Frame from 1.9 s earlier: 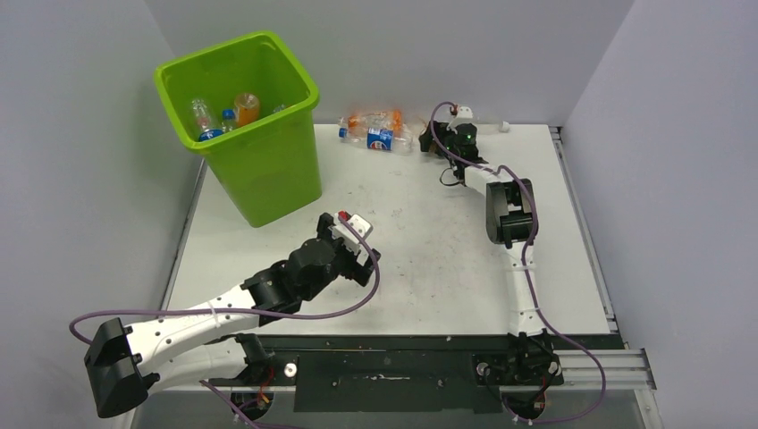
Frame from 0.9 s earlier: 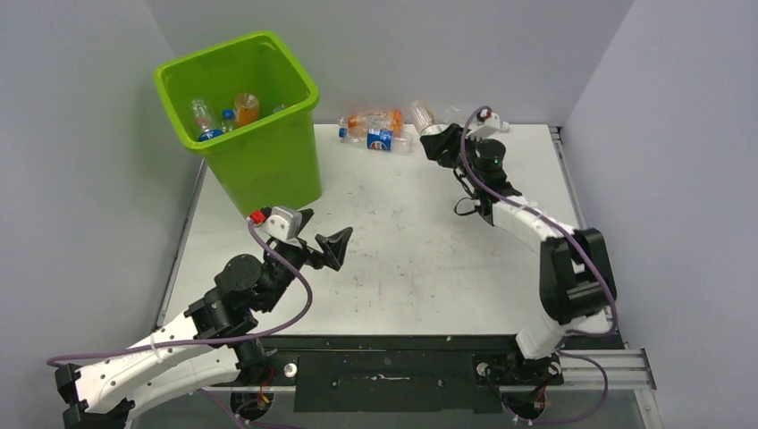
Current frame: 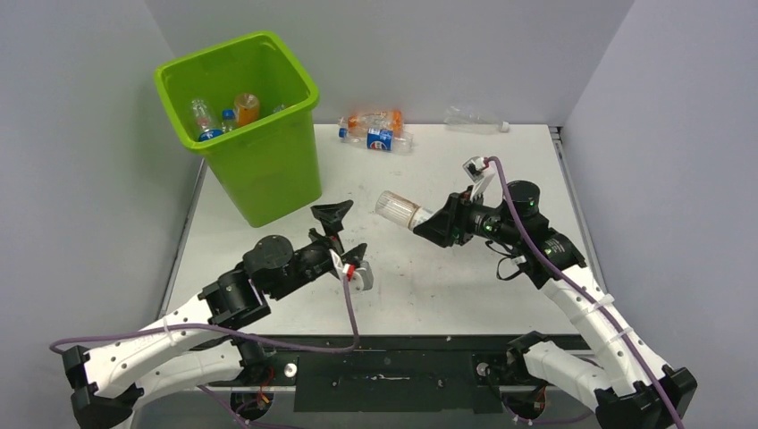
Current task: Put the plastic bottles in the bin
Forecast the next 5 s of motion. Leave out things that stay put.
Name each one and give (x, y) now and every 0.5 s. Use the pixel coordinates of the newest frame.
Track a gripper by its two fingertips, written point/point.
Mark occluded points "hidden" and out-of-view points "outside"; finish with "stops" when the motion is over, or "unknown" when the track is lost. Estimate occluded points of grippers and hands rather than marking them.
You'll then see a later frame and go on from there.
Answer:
green-capped brown bottle: (409, 214) (405, 224) (401, 234) (403, 229) (407, 220) (411, 210) (416, 229) (416, 243) (416, 247) (416, 248) (339, 179)
robot's left gripper: (354, 203)/(366, 243) (383, 211)/(382, 248) (387, 221)/(385, 239) (388, 222)/(398, 245) (406, 242)/(415, 260) (410, 239)/(418, 256) (366, 205)/(387, 243) (418, 193)/(436, 225) (425, 215)/(431, 229) (426, 213)/(432, 225) (371, 152)/(384, 162)
robot's right gripper: (416, 229)/(428, 222) (409, 246)/(420, 237) (405, 252)/(414, 242) (442, 240)/(458, 209) (425, 217)/(437, 192) (383, 228)/(388, 210) (392, 241)/(400, 224) (393, 256)/(399, 237) (393, 260)/(399, 240) (392, 262)/(397, 242) (401, 259)/(416, 224)

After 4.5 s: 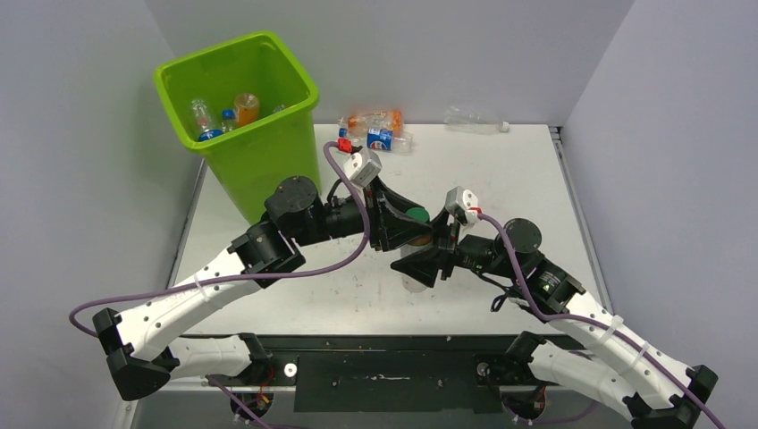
green-capped brown bottle: (416, 248) (333, 174) (251, 101) (251, 108) (254, 111) stops
blue-labelled Pepsi bottle: (377, 140) (377, 140) (377, 140) (377, 140) (377, 140) (376, 140) (375, 139) (374, 139) (372, 146) (368, 160) (360, 164)
robot's left gripper: (427, 214)/(432, 225) (362, 143)/(375, 153) (175, 29)/(196, 22) (194, 48)/(241, 32) (288, 97)/(336, 111) (316, 217)/(347, 243) (328, 233)/(355, 262) (331, 232)/(358, 261) (330, 232)/(357, 261) (322, 227)/(351, 253) (300, 192)/(337, 221)
robot's right gripper: (392, 262)/(397, 242) (403, 257)/(419, 223) (423, 237)/(451, 218) (427, 236)/(458, 226) (413, 190)/(445, 193) (389, 130)/(417, 120) (382, 149)/(402, 131) (381, 150)/(400, 130) (378, 161)/(394, 143) (379, 178)/(392, 164) (377, 196)/(397, 183)

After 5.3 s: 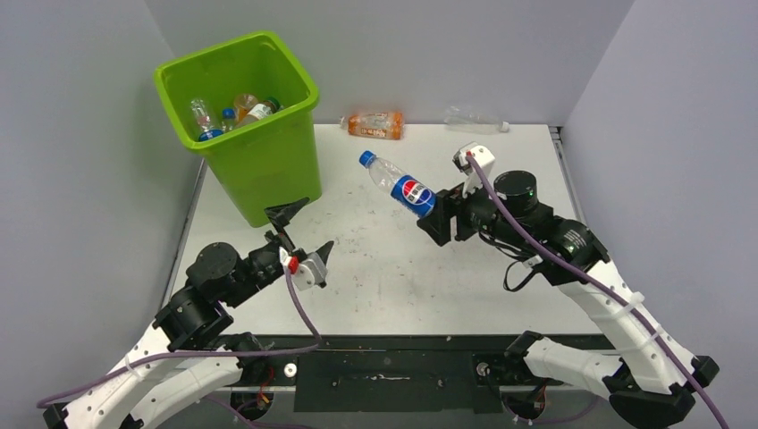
blue-labelled Pepsi bottle: (403, 188) (398, 224) (397, 227) (397, 230) (408, 206) (419, 181) (430, 160) (434, 178) (437, 189) (437, 192) (430, 169)
robot's left gripper: (312, 199)/(334, 240) (359, 197)/(358, 232) (366, 199)/(364, 219) (367, 203)/(367, 215) (368, 213)/(369, 226) (396, 172)/(406, 181) (395, 201)/(405, 208) (398, 226)/(407, 235) (396, 227)/(411, 244) (395, 225)/(411, 245) (399, 224)/(407, 232)
robot's right gripper: (420, 221)/(442, 207) (421, 251)/(439, 235) (419, 254)/(435, 236) (416, 256)/(439, 230) (434, 217)/(461, 186) (486, 202)/(521, 191) (470, 193)/(501, 196) (432, 178)/(459, 185) (435, 173)/(445, 177) (437, 174)/(443, 178) (433, 173)/(447, 183)

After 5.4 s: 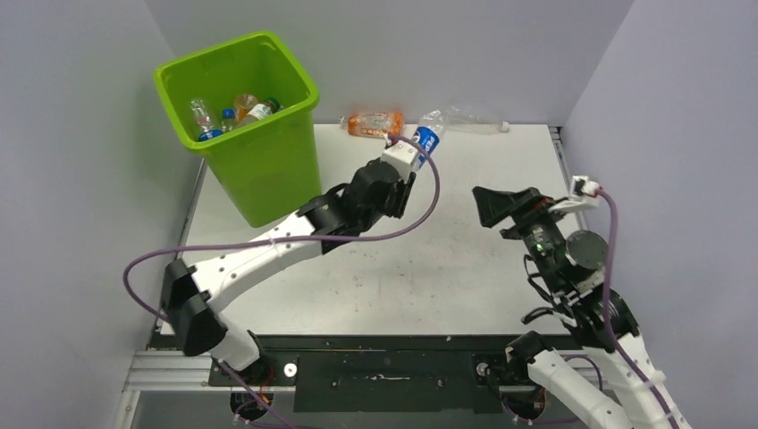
blue-labelled Pepsi bottle: (423, 143) (380, 139) (337, 135) (349, 137) (380, 137) (406, 130) (423, 119) (292, 72) (217, 58) hidden hidden
orange-labelled bottle: (373, 124) (373, 124) (373, 124) (391, 129) (420, 136) (432, 140) stops
robot's left gripper: (394, 188)/(405, 193) (365, 176)/(374, 178) (338, 160)/(346, 161) (342, 169)/(351, 170) (369, 168)/(378, 170) (387, 174)/(396, 176) (402, 172)/(413, 177) (260, 113)/(274, 111) (240, 114)/(250, 107) (238, 118)/(258, 103) (269, 129)/(313, 129)
robot's right gripper: (476, 186)/(503, 193) (482, 219)/(511, 228) (471, 226)/(501, 234) (471, 227)/(501, 235) (474, 225)/(505, 234) (479, 220)/(510, 230) (475, 210)/(506, 222) (477, 220)/(507, 230) (476, 230)/(506, 239) (480, 233)/(509, 243) (471, 230)/(502, 240)

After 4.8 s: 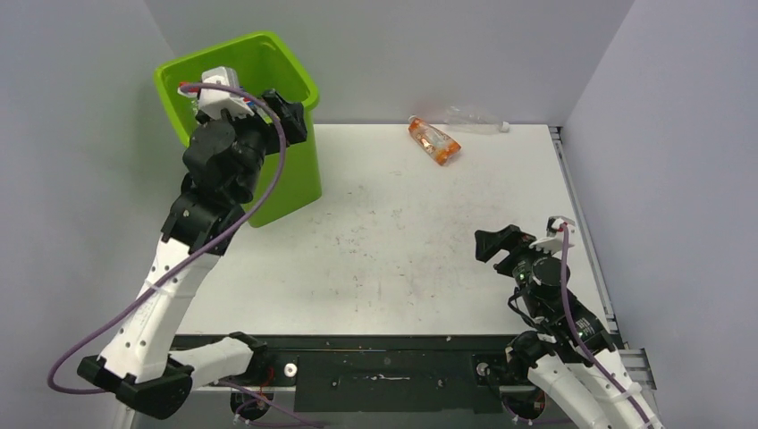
orange-labelled bottle: (435, 141) (435, 141) (435, 141) (434, 141) (431, 141) (427, 140) (419, 143) (413, 148) (410, 154) (411, 199) (402, 218)
robot's left gripper: (255, 114)/(297, 103) (321, 200)/(356, 217) (306, 228)/(338, 247) (303, 229)/(336, 247) (305, 228)/(338, 246) (306, 228)/(339, 246) (306, 228)/(339, 246) (304, 228)/(337, 246) (300, 225)/(332, 237) (344, 210)/(363, 228) (377, 199)/(384, 224)
robot's right gripper: (477, 232)/(507, 242) (457, 220)/(489, 229) (441, 167)/(473, 176) (434, 155)/(463, 157) (429, 130)/(456, 130) (426, 146)/(452, 145) (418, 153)/(444, 151) (418, 165)/(430, 164) (402, 176)/(412, 175) (402, 231)/(407, 220) (390, 250)/(396, 238)

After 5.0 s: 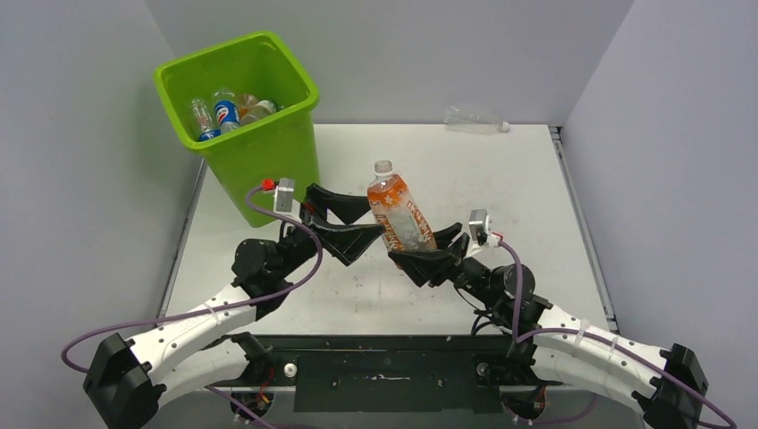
orange-labelled bottle: (402, 218) (392, 226) (387, 235) (392, 231) (391, 229) (391, 227) (306, 136) (247, 71) (268, 97) (264, 102) (264, 102)
robot's left gripper: (377, 199)/(384, 224) (386, 215)/(387, 221) (382, 229)/(383, 232) (356, 184)/(374, 221) (364, 150)/(392, 175) (392, 183)/(397, 188) (301, 108)/(314, 112) (187, 14)/(206, 11) (257, 27)/(319, 36) (351, 177)/(381, 204) (351, 219)/(377, 246)
robot's right gripper: (390, 250)/(396, 238) (380, 260)/(389, 242) (387, 261)/(396, 245) (389, 262)/(392, 255) (391, 256)/(394, 250) (389, 258)/(394, 250) (399, 250)/(425, 221) (433, 232)/(466, 217) (446, 221)/(484, 219) (472, 149)/(501, 168) (487, 129)/(498, 153)

